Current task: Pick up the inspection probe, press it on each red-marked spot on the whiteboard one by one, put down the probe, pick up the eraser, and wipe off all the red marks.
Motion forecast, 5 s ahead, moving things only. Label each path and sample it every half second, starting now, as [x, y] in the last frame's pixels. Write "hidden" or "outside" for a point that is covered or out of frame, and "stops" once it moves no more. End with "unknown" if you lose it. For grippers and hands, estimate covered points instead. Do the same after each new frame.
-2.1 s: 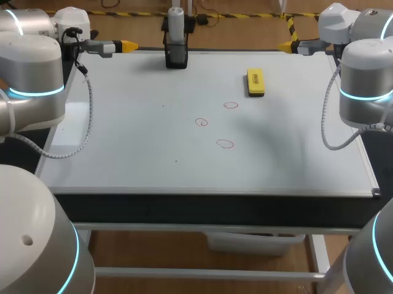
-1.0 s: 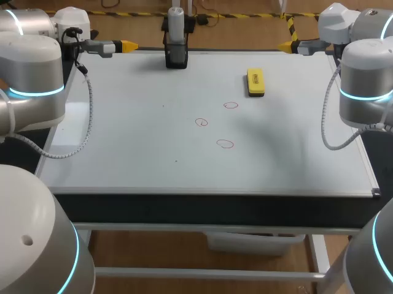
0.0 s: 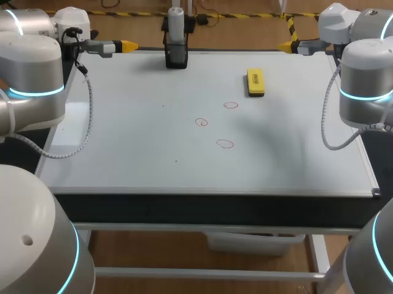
gray cylindrical inspection probe: [176, 36] [176, 36] [176, 36] [176, 36] [176, 36] [176, 36] [176, 36] [176, 35] [176, 35] [176, 29] [174, 17]
robot's left gripper: [115, 38] [121, 40] [135, 34] [149, 29] [164, 20] [176, 20] [180, 23] [182, 23] [182, 22] [182, 15] [181, 2]

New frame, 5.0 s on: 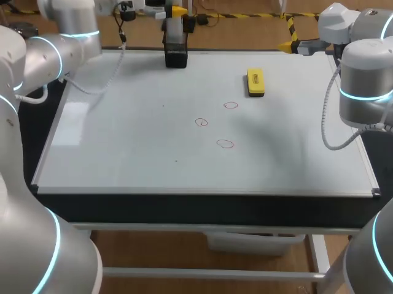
gray cylindrical inspection probe: [174, 17] [172, 7] [159, 7] [139, 15] [123, 28] [108, 41] [99, 47] [98, 49] stops
robot's left gripper: [181, 2] outside outside outside [127, 11] [113, 26] [104, 32] [100, 34] stops
robot's right gripper: [298, 33] [298, 33] [298, 33] [298, 33] [298, 33] [298, 33] [298, 33] [299, 34] [292, 48] [271, 47] [268, 44]

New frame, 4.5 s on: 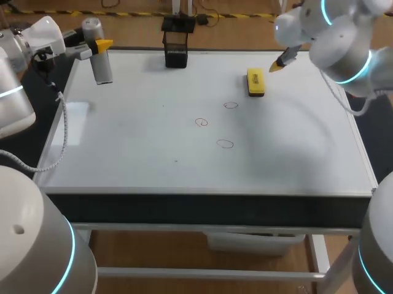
yellow whiteboard eraser: [255, 82] [255, 82] [255, 82] [255, 82] [255, 82] [255, 82] [255, 82] [256, 82] [260, 81] [274, 76] [299, 80]
robot's right gripper: [271, 47] [268, 44] [256, 52] [255, 62] [256, 71] [254, 80] [254, 78] [255, 78] [258, 77] [274, 72] [301, 77]

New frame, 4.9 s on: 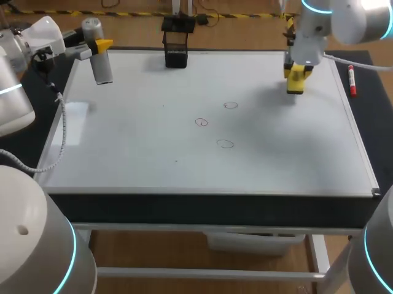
gray cylindrical inspection probe: [98, 51] [98, 51] [98, 51] [119, 54] [155, 68] [177, 78] [195, 86] [200, 92] [202, 95] [196, 89] [184, 81]
yellow whiteboard eraser: [297, 79] [307, 82] [318, 84] stops
robot's left gripper: [101, 35] [101, 35] [101, 35] [120, 37] [163, 54] [191, 65] [203, 72] [208, 79] [210, 82] [210, 81] [192, 67]
robot's right gripper: [296, 76] [317, 82] [321, 81] stops

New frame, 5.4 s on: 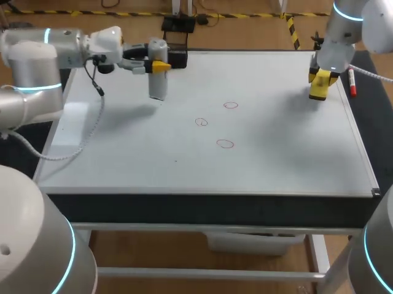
gray cylindrical inspection probe: [158, 70] [128, 63] [115, 65] stops
yellow whiteboard eraser: [321, 85] [321, 85] [321, 85] [305, 88] [286, 94] [253, 107] [220, 119] [203, 124] [202, 122] [210, 119] [210, 114]
robot's left gripper: [165, 55] [134, 48] [120, 49] stops
robot's right gripper: [321, 81] [321, 81] [321, 81] [321, 81] [282, 93] [246, 117] [213, 120] [198, 119] [200, 119] [208, 116] [212, 111]

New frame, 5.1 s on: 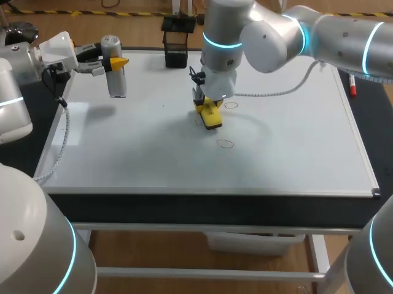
gray cylindrical inspection probe: [114, 67] [114, 67] [114, 67] [114, 67] [114, 67] [114, 67] [114, 67] [114, 67] [119, 68] [140, 73] [163, 70]
yellow whiteboard eraser: [209, 113] [198, 118] [198, 119] [219, 111] [240, 103] [262, 96] [286, 94] [311, 92] [326, 91] stops
robot's left gripper: [119, 51] [119, 51] [119, 51] [119, 51] [119, 51] [119, 51] [119, 51] [119, 51] [119, 51] [144, 57] [184, 54]
robot's right gripper: [209, 109] [197, 116] [195, 117] [207, 114] [223, 101] [263, 92] [302, 90] [320, 89] [326, 88] stops

